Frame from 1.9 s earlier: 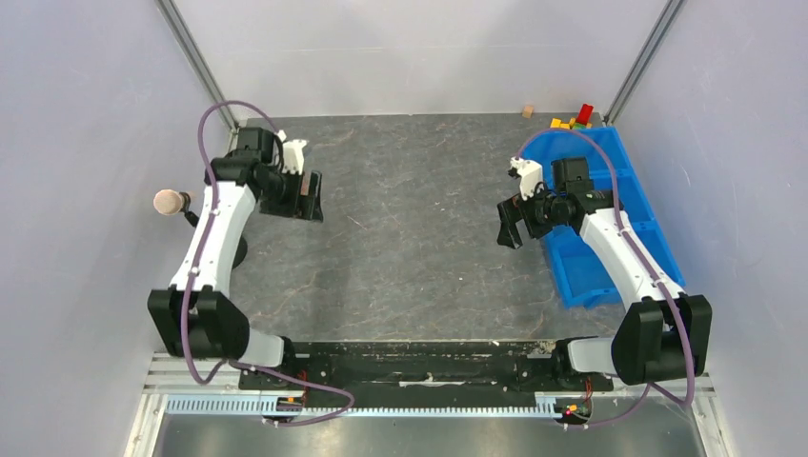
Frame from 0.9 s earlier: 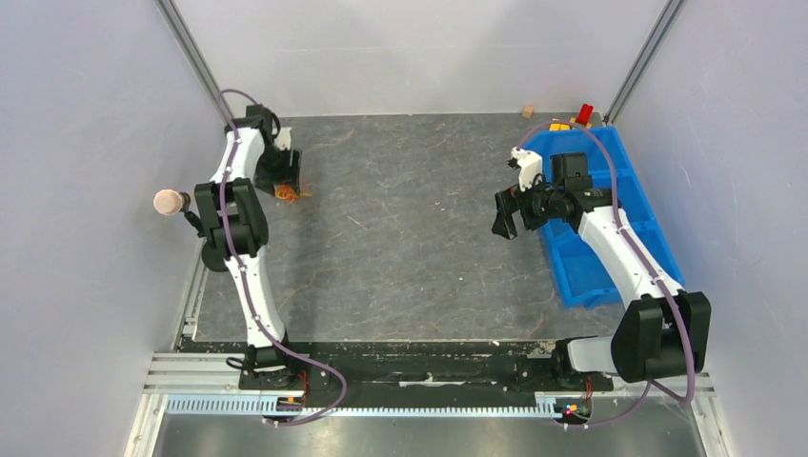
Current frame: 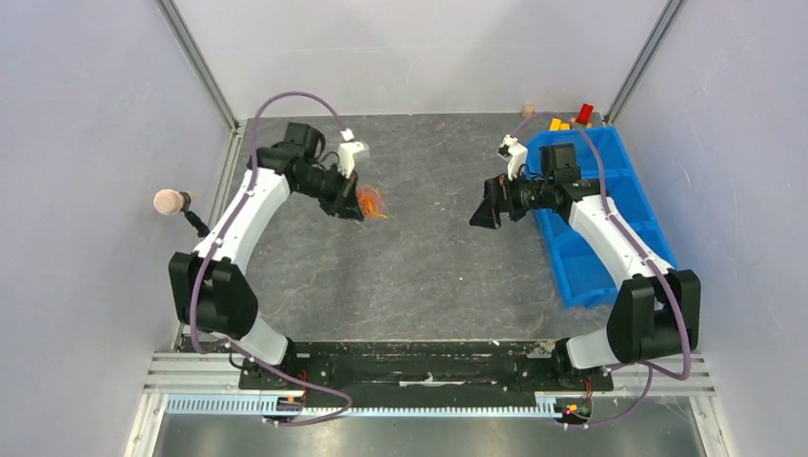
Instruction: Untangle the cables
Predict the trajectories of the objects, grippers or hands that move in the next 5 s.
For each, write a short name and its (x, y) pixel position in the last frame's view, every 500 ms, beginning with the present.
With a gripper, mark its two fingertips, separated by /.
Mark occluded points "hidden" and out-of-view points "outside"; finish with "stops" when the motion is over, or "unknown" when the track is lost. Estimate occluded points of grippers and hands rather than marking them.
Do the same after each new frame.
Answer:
orange cable: (369, 202) (420, 226) (416, 222) (428, 204) (418, 217) (387, 211) (397, 226) (405, 233) (434, 208) (432, 199) (421, 202)
yellow cable: (370, 206) (423, 228) (420, 226) (431, 210) (424, 224) (389, 212) (399, 230) (409, 239) (433, 214) (432, 207) (426, 211)
thin pink cable: (371, 201) (420, 225) (417, 222) (427, 207) (418, 221) (388, 213) (398, 229) (407, 235) (433, 207) (431, 197) (418, 201)
robot's left gripper: (364, 218)/(364, 218) (413, 244)/(413, 244) (417, 246)/(417, 246) (370, 226)/(379, 242) (396, 213)/(407, 230) (388, 213)/(388, 213) (384, 226)/(384, 226) (400, 232)/(400, 232) (366, 212)/(367, 212) (369, 204)/(383, 220) (397, 218)/(397, 218)
robot's right gripper: (469, 222)/(490, 210) (427, 236)/(439, 228) (419, 229)/(420, 228) (437, 208)/(437, 208) (423, 221)/(423, 221) (439, 212)/(439, 211) (433, 222)/(446, 207) (408, 232)/(411, 224) (448, 197)/(449, 197) (444, 194)/(445, 194) (437, 192)/(437, 192)

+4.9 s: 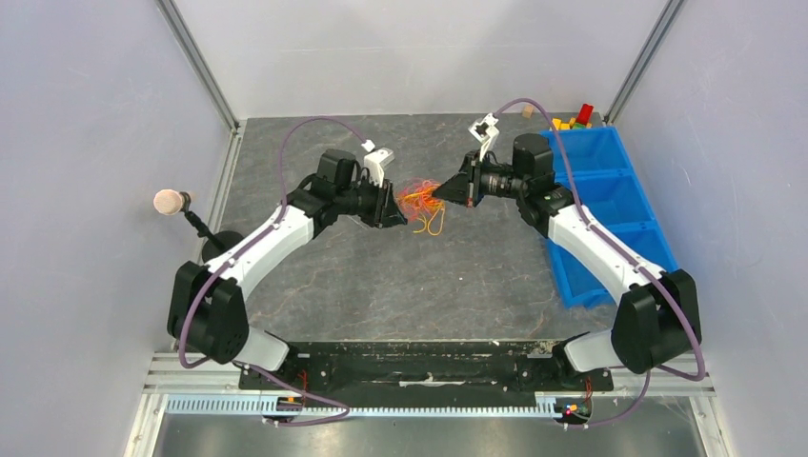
orange cable: (419, 199) (427, 216) (414, 230) (403, 235) (400, 235) (390, 236) (395, 233) (401, 225) (412, 224) (426, 241) (431, 246)
yellow cable: (425, 208) (426, 222) (413, 235) (403, 240) (400, 239) (390, 241) (394, 237) (399, 228) (411, 226) (426, 246) (431, 252)
thin pink cable: (417, 198) (426, 215) (413, 229) (401, 234) (399, 234) (387, 236) (393, 232) (399, 224) (410, 222) (425, 239) (429, 244)
robot's left gripper: (402, 218)/(405, 219) (377, 229)/(377, 229) (374, 249)/(374, 249) (374, 252)/(374, 252) (365, 251)/(365, 251) (354, 249)/(354, 249) (355, 246)/(355, 246) (352, 235)/(352, 235) (343, 236)/(350, 237) (386, 229)/(402, 242) (419, 243)/(439, 250)
robot's right gripper: (433, 193)/(434, 193) (452, 209)/(453, 209) (453, 230)/(461, 227) (425, 239)/(443, 230) (440, 216)/(440, 216) (432, 212)/(447, 205) (403, 234)/(413, 228) (437, 214)/(437, 214) (456, 218)/(457, 218) (444, 246)/(445, 246) (443, 247)/(444, 247)

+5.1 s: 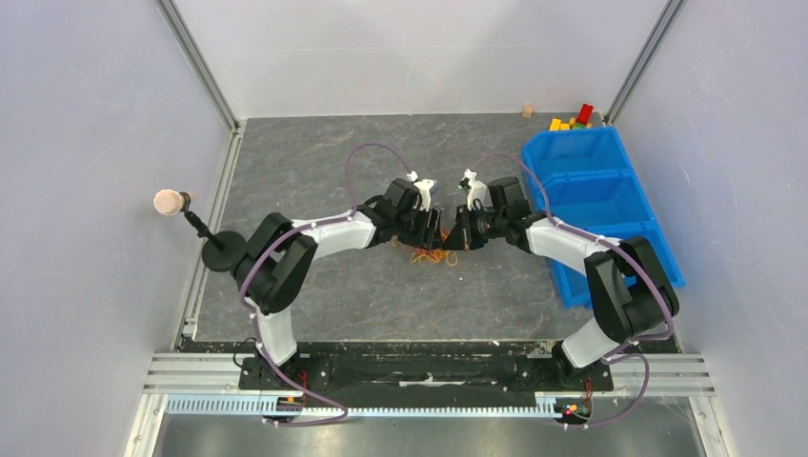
orange cable: (431, 246) (393, 230) (358, 231) (347, 237) (346, 235) (348, 231) (360, 227) (376, 224) (378, 218) (382, 211) (384, 209)
yellow cable: (432, 252) (411, 232) (419, 222) (433, 201) (444, 190) (429, 208) (418, 229) (411, 248) (409, 251) (411, 248) (414, 244)
thin pink cable: (429, 244) (396, 227) (361, 228) (351, 234) (348, 231) (350, 228) (362, 223) (377, 218) (379, 212) stops
robot's left gripper: (425, 240)/(441, 245) (390, 230)/(390, 230) (344, 231)/(344, 231) (339, 239)/(339, 239) (338, 238)/(339, 238) (338, 236)/(338, 236) (350, 223)/(350, 223) (370, 223)/(370, 223) (365, 216)/(365, 216) (371, 213)/(371, 213) (375, 216)/(375, 216)
robot's right gripper: (443, 247)/(443, 247) (497, 223)/(498, 223) (537, 191)/(538, 191) (565, 130)/(565, 130) (603, 106)/(604, 106) (560, 134)/(561, 134) (460, 226)/(475, 212) (423, 228)/(428, 220) (418, 217)/(423, 213) (399, 217)/(404, 215) (397, 212)/(401, 210)

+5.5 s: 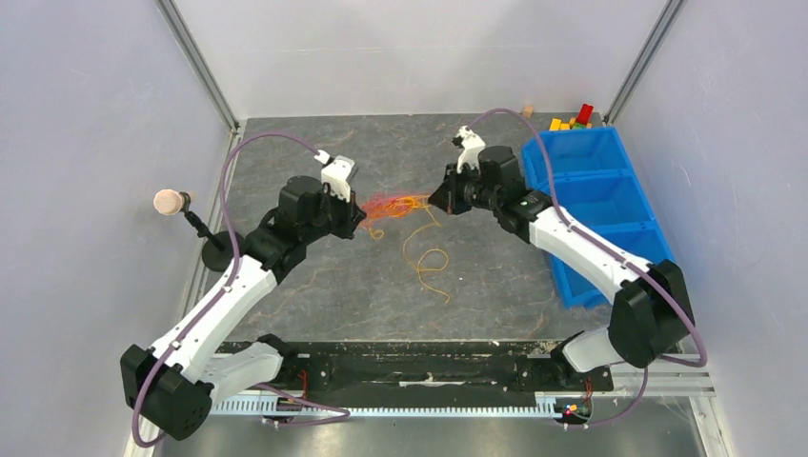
orange cable: (388, 207) (384, 223) (378, 248) (397, 249) (418, 230) (417, 234) stops
yellow cable: (418, 240) (407, 239) (383, 263) (390, 271) (403, 261) (405, 262) (406, 263) (407, 263) (407, 263) (411, 261) (421, 258)
thin pink cable: (381, 206) (380, 221) (377, 245) (395, 245) (413, 226) (413, 231) (413, 236) (414, 238) (414, 239) (420, 239) (430, 237)
robot's left gripper: (363, 212)/(363, 212) (324, 214)/(324, 214) (367, 237)/(367, 237) (391, 243)/(391, 243) (362, 247)/(372, 265) (358, 220)/(373, 229) (374, 236)/(388, 237) (382, 239)/(393, 238) (384, 238)/(392, 238) (389, 244)/(397, 244) (374, 235)/(374, 235)
robot's right gripper: (432, 198)/(432, 198) (499, 185)/(499, 185) (431, 228)/(449, 214) (393, 244)/(396, 239) (416, 215)/(416, 215) (418, 219)/(418, 219) (420, 217)/(420, 217) (418, 219)/(418, 219) (420, 220)/(420, 220) (419, 222)/(419, 222) (428, 221)/(429, 220)

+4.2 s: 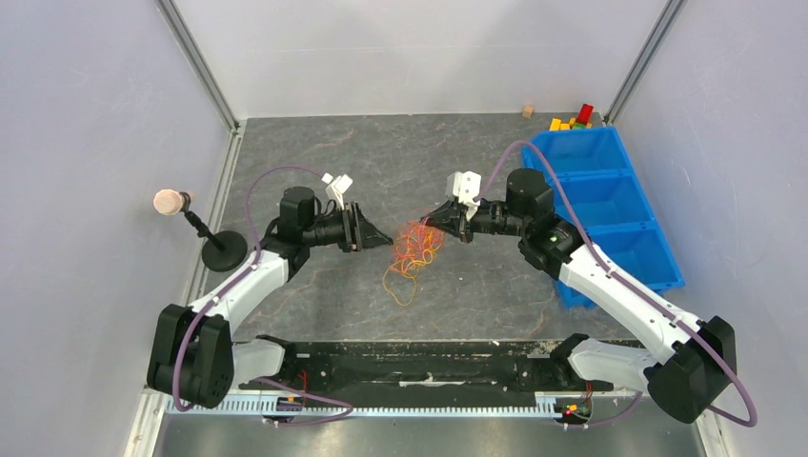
orange cable: (415, 242) (413, 238) (411, 234) (399, 221) (388, 211) (382, 198) (383, 200) (386, 201) (379, 172) (368, 135) (320, 81)
yellow cable: (407, 263) (416, 259) (425, 256) (444, 254) (457, 255) (446, 254) (431, 255) (429, 257) (430, 257) (432, 256) (434, 246)
thin pink cable: (414, 240) (425, 238) (435, 237) (459, 238) (475, 240) (456, 243) (428, 246) (424, 247) (426, 243) (429, 238) (439, 237)
robot's left gripper: (385, 241)/(392, 241) (393, 243)/(398, 244) (342, 230)/(342, 230) (309, 197)/(309, 197) (292, 177)/(292, 177) (313, 167)/(313, 167) (349, 144)/(349, 144) (360, 151)/(360, 151) (360, 137)/(360, 137) (333, 73)/(333, 73) outside
robot's right gripper: (420, 221)/(420, 220) (418, 221)/(418, 221) (455, 229)/(455, 228) (511, 239)/(511, 239) (530, 249)/(531, 249) (501, 242)/(502, 240) (450, 207)/(466, 176) (391, 220)/(406, 191) (384, 218)/(390, 208) (406, 246)/(406, 246) (428, 252)/(428, 252)

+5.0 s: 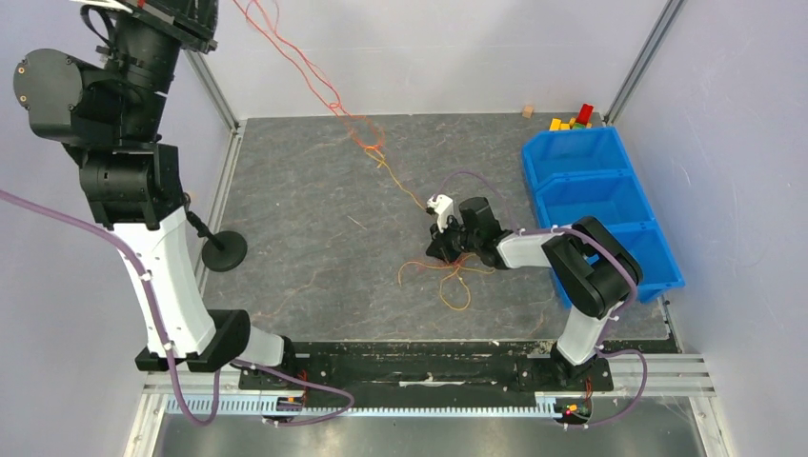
orange cable: (317, 80) (277, 69) (291, 69) (313, 80) (317, 78) (314, 64) (306, 55) (341, 121) (410, 174) (432, 178) (434, 169)
yellow cable: (434, 246) (441, 241) (447, 248) (454, 249) (456, 249) (459, 251) stops
thin pink cable: (439, 237) (450, 233) (449, 225) (456, 230) (456, 229) (456, 232) stops
robot's left gripper: outside outside outside outside (271, 4)/(271, 4) outside outside (322, 53)/(322, 53) (392, 115)/(392, 115) (417, 132)/(417, 132) (408, 135)/(422, 141)
robot's right gripper: (428, 252)/(428, 252) (440, 243)/(440, 243) (435, 251)/(447, 238) (386, 188)/(402, 157) (358, 158)/(360, 154) (433, 211)/(433, 211) (438, 236)/(444, 227) (424, 192)/(443, 163) (411, 151)/(432, 117) (404, 144)/(412, 130) (428, 130)/(429, 130)

